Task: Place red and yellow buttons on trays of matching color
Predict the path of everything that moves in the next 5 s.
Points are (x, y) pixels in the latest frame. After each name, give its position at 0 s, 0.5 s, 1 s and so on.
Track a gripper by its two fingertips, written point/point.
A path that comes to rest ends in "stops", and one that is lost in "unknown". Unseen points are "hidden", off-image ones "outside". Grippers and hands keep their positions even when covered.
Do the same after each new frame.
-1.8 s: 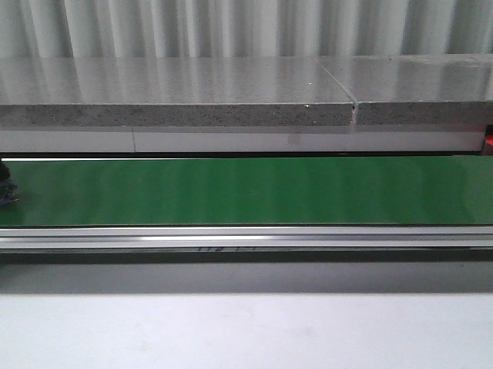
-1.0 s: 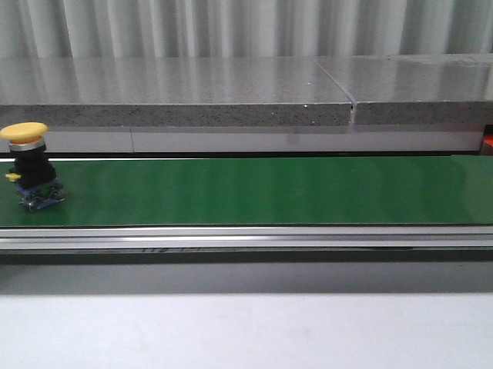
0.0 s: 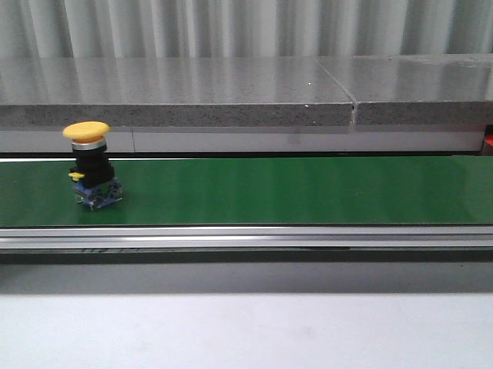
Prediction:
yellow push button: (92, 165) (121, 165) (151, 165) (182, 164) (212, 164) (244, 163) (274, 163) (304, 163) (334, 163) (365, 163) (397, 162)
red push button: hidden hidden hidden hidden hidden hidden hidden (0, 165) (4, 165) (28, 164) (57, 164)

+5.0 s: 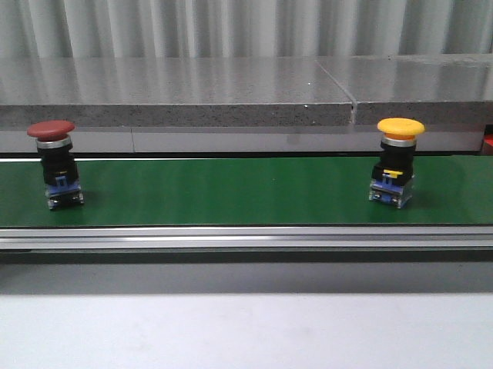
yellow push button: (397, 162) (427, 162) (460, 161) hidden hidden hidden hidden hidden hidden hidden hidden
red push button: (57, 164) (86, 163) (118, 163) (149, 163) (178, 163) (206, 162) (235, 162) (263, 162) (294, 161) (326, 161) (358, 161)

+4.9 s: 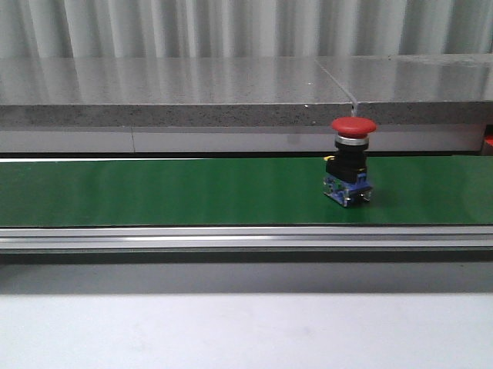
red push button: (350, 161) (380, 161) (407, 160) (422, 159) hidden hidden hidden hidden hidden hidden hidden
black gripper: outside outside (399, 176)/(405, 162) (413, 176)/(411, 162) outside outside outside outside outside outside outside

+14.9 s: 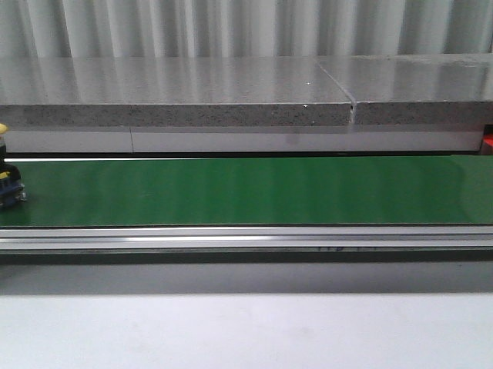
yellow push button: (0, 167) (23, 167) (53, 166) (85, 165) (118, 165) (147, 165) (176, 165) (207, 165) (237, 164) (267, 164) (290, 164)

